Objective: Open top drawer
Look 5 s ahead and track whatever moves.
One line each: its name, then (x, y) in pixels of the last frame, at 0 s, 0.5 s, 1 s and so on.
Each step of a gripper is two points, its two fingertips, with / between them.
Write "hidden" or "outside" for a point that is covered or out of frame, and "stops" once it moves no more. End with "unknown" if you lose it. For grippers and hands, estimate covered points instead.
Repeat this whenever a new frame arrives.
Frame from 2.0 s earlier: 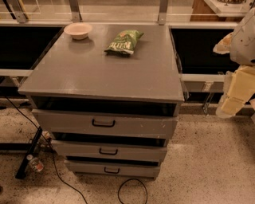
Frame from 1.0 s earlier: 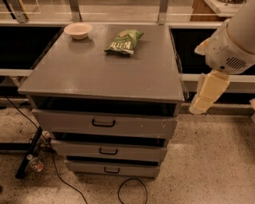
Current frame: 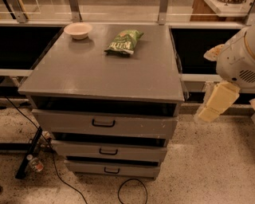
robot gripper with yellow fingers: (204, 56)/(198, 120) (201, 69)/(195, 132) (196, 79)/(190, 139) (190, 88)/(183, 144) (184, 97)/(177, 149) (183, 98)/(175, 152) (181, 99)/(173, 156) (180, 100)/(171, 158) (174, 104)/(166, 162) (167, 108)/(160, 165) (163, 111)/(156, 168)

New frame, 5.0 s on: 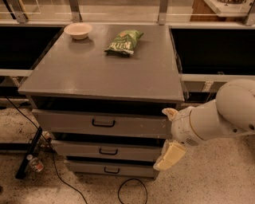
robot gripper with yellow fingers: (163, 111)/(156, 168) (156, 112)/(146, 162) (153, 113)/(143, 160) (151, 110)/(138, 156) (147, 107)/(134, 150) (144, 105)/(131, 147) (141, 106)/(128, 147) (140, 108)/(127, 148) (138, 110)/(125, 151) (138, 110)/(127, 152) (139, 112)/(131, 156)

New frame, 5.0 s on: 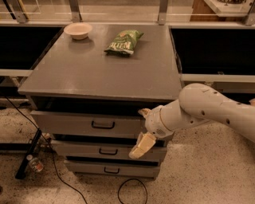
robot gripper with yellow fingers: (139, 112)/(131, 156) (137, 110)/(128, 154) (136, 110)/(127, 153) (133, 111)/(125, 154) (130, 112)/(124, 156) (128, 112)/(123, 154) (123, 109)/(118, 149) (124, 112)/(122, 154) (125, 114)/(128, 159) (127, 116)/(130, 162) (127, 114)/(128, 161)

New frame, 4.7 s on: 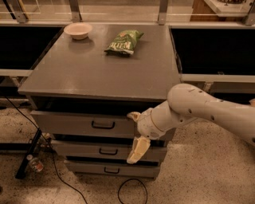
gray drawer with black handle: (104, 119) (104, 119) (104, 119) (104, 119) (104, 119) (104, 119) (104, 119) (104, 119) (104, 120) (103, 122) (103, 126)
robot gripper with yellow fingers: (127, 115)/(129, 162) (126, 114)/(127, 160) (125, 113)/(125, 159) (123, 113)/(125, 158) (124, 112)/(125, 157) (124, 110)/(124, 155) (124, 111)/(123, 156) (123, 112)/(121, 158) (122, 114)/(121, 162) (121, 118)/(122, 167) (121, 124)/(125, 174)

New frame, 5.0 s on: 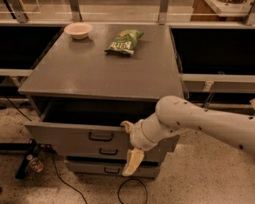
gray drawer with black handle: (103, 126) (103, 127) (103, 128) (102, 129) (102, 130) (101, 133) (101, 134) stops
robot gripper with yellow fingers: (121, 124)/(125, 174) (122, 126)/(127, 178) (123, 129)/(128, 182) (124, 131)/(130, 185) (124, 132)/(130, 186) (124, 139)/(133, 196) (124, 141)/(134, 199) (125, 142)/(135, 201) (125, 144)/(136, 202) (125, 141)/(134, 200) (124, 138)/(133, 196)

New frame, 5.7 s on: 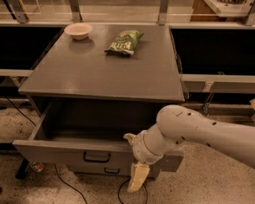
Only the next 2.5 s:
gray drawer with black handle: (101, 136) (101, 136) (100, 138) (100, 138) (100, 139) (99, 144)
robot gripper with yellow fingers: (124, 136)/(131, 190) (123, 141)/(132, 196) (123, 147)/(137, 202) (123, 149)/(138, 202) (124, 150)/(140, 202) (124, 160)/(143, 202)

